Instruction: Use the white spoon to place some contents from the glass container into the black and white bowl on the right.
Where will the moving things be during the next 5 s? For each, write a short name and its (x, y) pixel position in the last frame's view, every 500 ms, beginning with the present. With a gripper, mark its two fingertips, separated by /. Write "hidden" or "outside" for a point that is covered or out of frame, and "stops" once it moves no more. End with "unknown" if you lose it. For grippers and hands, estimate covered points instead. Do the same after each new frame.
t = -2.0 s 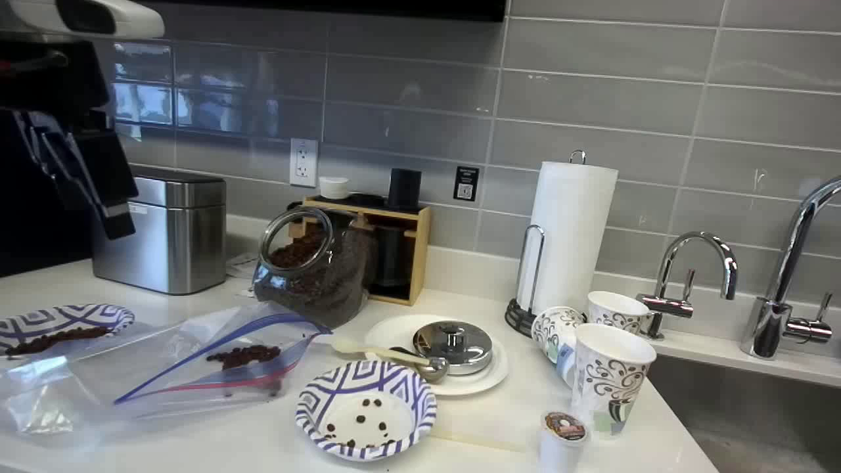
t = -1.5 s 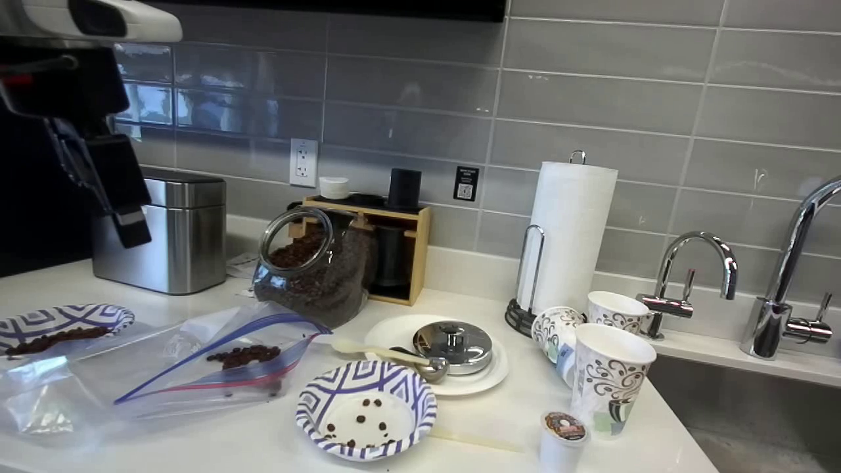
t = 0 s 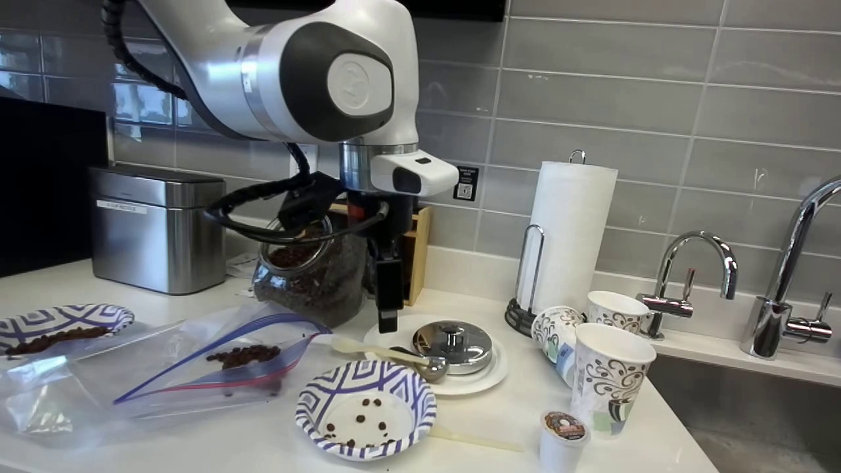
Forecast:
gripper: (389, 331)/(380, 296) (392, 339)/(385, 305) (384, 354)/(382, 319) (382, 355)/(383, 318) (385, 357)/(387, 321) (383, 363)/(385, 331) (383, 364)/(385, 338) (386, 363)/(387, 342) (391, 364)/(393, 340) (400, 356)/(401, 336) (397, 358)/(398, 337)

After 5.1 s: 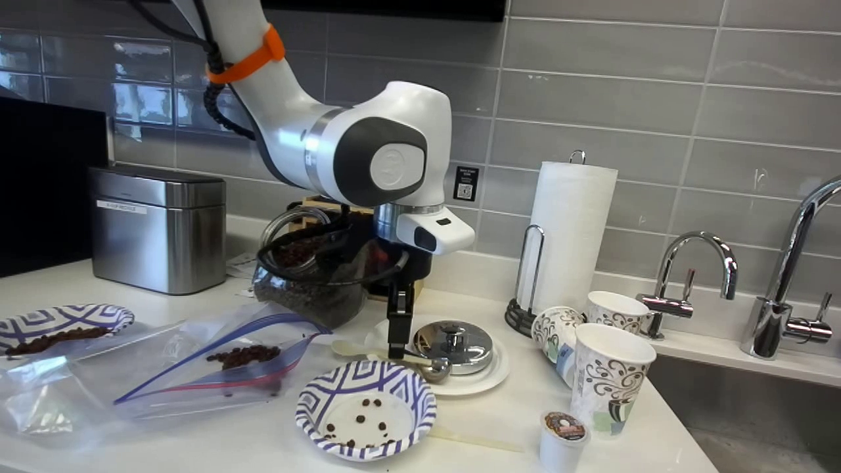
white plastic spoon: (374, 353) (376, 351) (376, 350) (376, 349) (376, 349) (376, 348) (369, 319) (361, 283) (353, 247) (347, 232) (340, 222)
gripper: (397, 359)/(397, 338) (396, 357)/(396, 340) (396, 355)/(396, 338) (394, 357)/(394, 340) (391, 359)/(391, 343) (392, 359)/(392, 353) (396, 353)/(396, 348) (398, 314)/(398, 310) (370, 259)/(372, 255) (350, 227)/(354, 222) (333, 227)/(336, 222)

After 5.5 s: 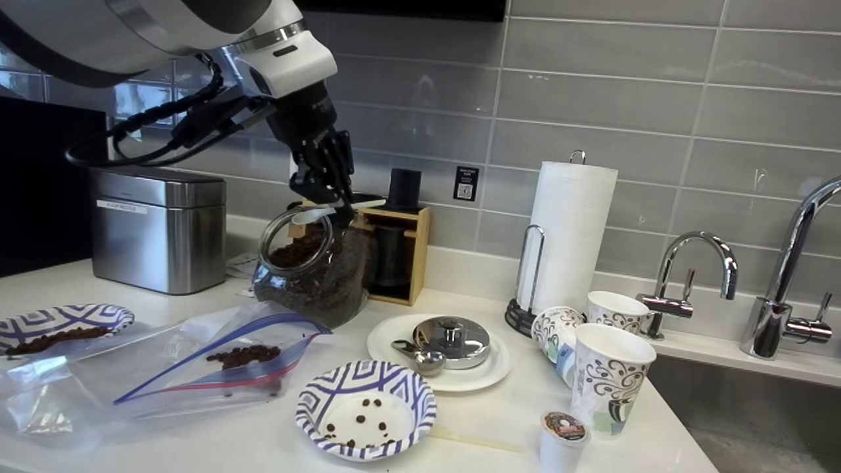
white plastic spoon: (334, 210) (327, 213) (320, 215) (322, 221) (324, 228) (322, 232) (315, 234) (307, 236) (302, 238) (299, 242) (297, 248)
gripper: (349, 218)/(351, 213) (337, 211)/(340, 206) (329, 222)/(333, 217) (337, 233)/(340, 228) (337, 234)/(341, 230) (336, 233)/(339, 228) (328, 232)/(332, 228) (317, 237)/(321, 233) (313, 235)/(318, 231) (310, 241)/(315, 237) (308, 246)/(313, 241)

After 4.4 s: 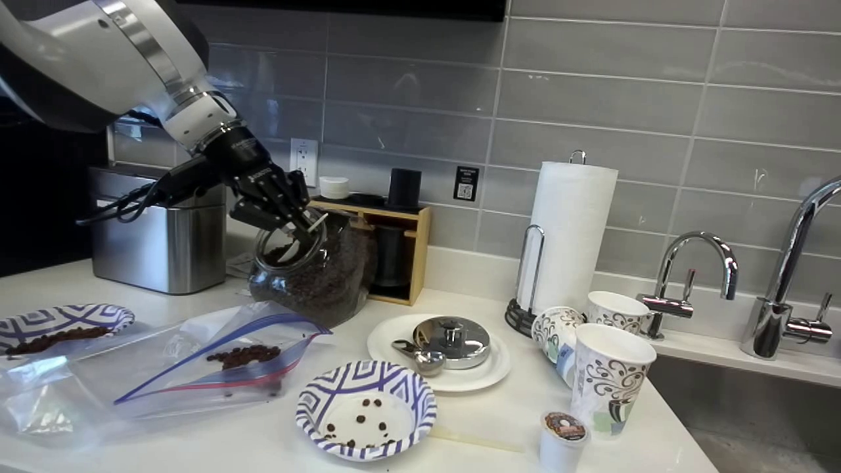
gripper: (311, 239)/(316, 235) (309, 244)/(314, 240) (307, 250)/(312, 246) (306, 256)/(311, 252) (303, 258)/(309, 254) (303, 259)/(309, 255) (303, 257)/(309, 254) (301, 249)/(308, 245) (302, 244)/(309, 240) (300, 245)/(307, 241) (296, 250)/(304, 247)

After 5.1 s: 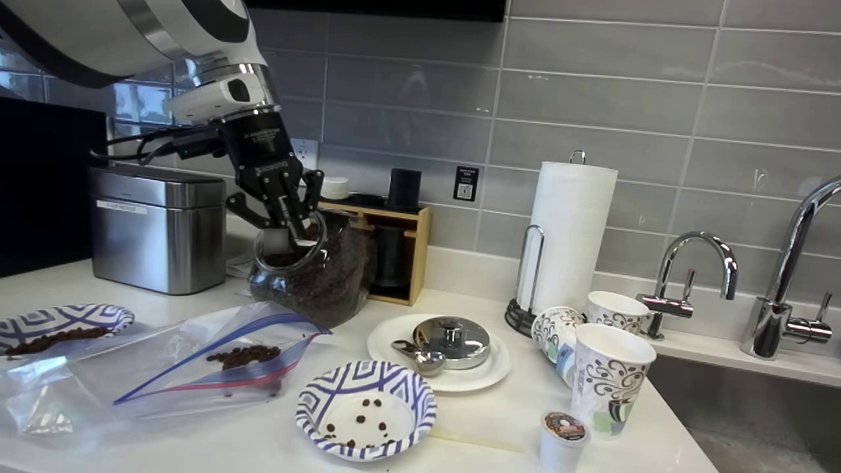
white plastic spoon: (289, 244) (301, 243) (316, 245) (335, 254) (354, 262) (377, 273) (400, 260) (412, 245) (417, 233) (419, 222) (422, 210)
gripper: (299, 251)/(307, 247) (313, 253)/(321, 249) (328, 252)/(335, 248) (349, 260)/(354, 254) (372, 268)/(376, 262) (400, 286)/(402, 279) (426, 261)/(427, 255) (433, 243)/(433, 238) (432, 229)/(431, 223) (433, 224)/(433, 219) (441, 202)/(439, 198)

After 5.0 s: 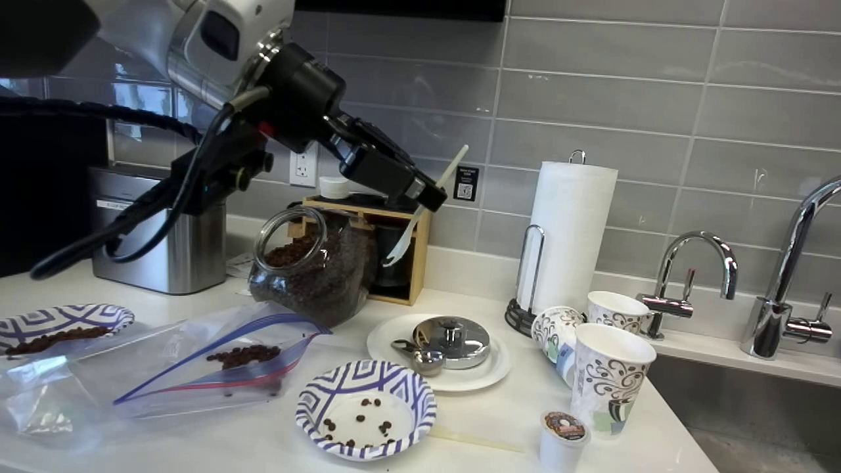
white plastic spoon: (422, 210) (424, 164) (420, 156) (423, 206) (422, 261) (421, 294) (419, 306) (417, 300) (415, 301) (413, 309) (411, 318)
gripper: (441, 202)/(439, 198) (440, 148)/(437, 147) (425, 128)/(422, 128) (445, 202)/(442, 198) (442, 260)/(442, 252) (435, 309)/(439, 300) (434, 319)/(440, 311) (426, 309)/(432, 303) (424, 305)/(430, 300) (415, 321)/(422, 317) (413, 327)/(419, 324)

